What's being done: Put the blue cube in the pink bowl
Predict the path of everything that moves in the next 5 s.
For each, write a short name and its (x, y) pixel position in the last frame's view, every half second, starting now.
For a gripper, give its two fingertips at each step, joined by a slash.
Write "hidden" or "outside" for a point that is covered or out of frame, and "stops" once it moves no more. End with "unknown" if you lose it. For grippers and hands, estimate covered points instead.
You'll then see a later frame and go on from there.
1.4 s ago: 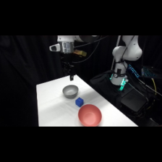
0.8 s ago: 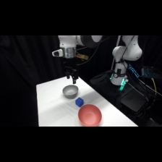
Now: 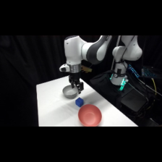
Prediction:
blue cube: (79, 102) (79, 102) (79, 102) (79, 102) (79, 102) (79, 102) (79, 102) (79, 101) (77, 98) (75, 90) (74, 89)
gripper: (73, 88)/(80, 93) (75, 91)/(82, 96) (76, 94)/(83, 99) (77, 96)/(83, 101) (77, 97)/(84, 102) (77, 98)/(83, 103) (77, 100)/(83, 105) (77, 100)/(80, 103) (76, 97)/(79, 100) (74, 89)/(77, 92) (74, 87)/(77, 90)

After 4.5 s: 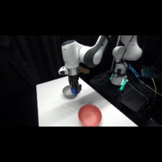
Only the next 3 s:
blue cube: (75, 91) (74, 89) (79, 96) (84, 103) (86, 108) (87, 111) (87, 115)
gripper: (74, 90)/(77, 92) (73, 87)/(77, 90) (79, 94)/(84, 97) (84, 100)/(89, 104) (85, 108)/(91, 112) (84, 108)/(94, 115) (82, 107)/(92, 114)

